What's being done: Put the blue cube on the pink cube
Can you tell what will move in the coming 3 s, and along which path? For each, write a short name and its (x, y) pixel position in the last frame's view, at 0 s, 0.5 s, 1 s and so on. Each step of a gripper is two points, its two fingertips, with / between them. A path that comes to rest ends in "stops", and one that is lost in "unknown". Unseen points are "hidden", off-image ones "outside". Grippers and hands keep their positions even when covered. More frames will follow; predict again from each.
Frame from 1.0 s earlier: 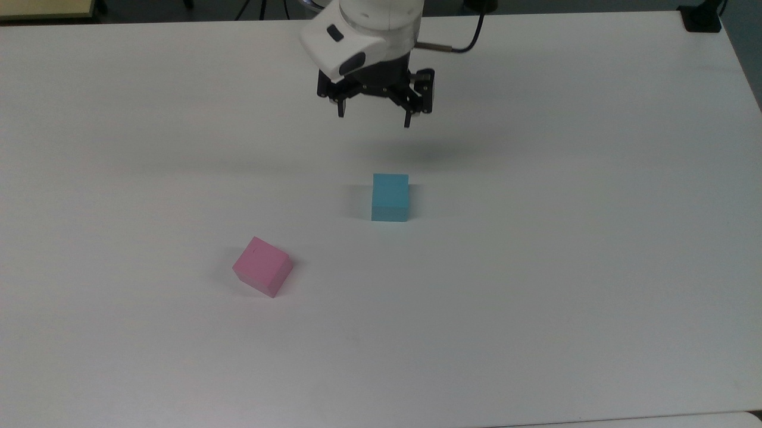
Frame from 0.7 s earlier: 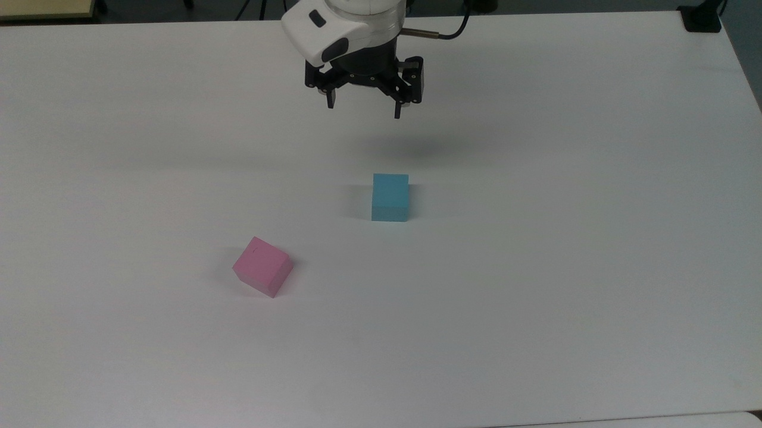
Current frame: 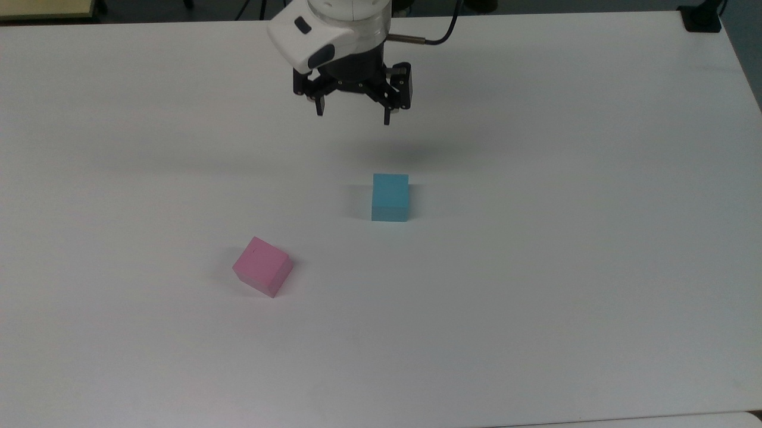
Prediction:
blue cube: (391, 197) (391, 197) (391, 197) (370, 202) (322, 214) (270, 240) (257, 247)
gripper: (324, 112)/(384, 120) (342, 174)/(397, 179) (364, 190)/(416, 193) (371, 191)/(403, 193) (309, 204)/(344, 209) (257, 225)/(292, 232) (236, 229)/(277, 238)

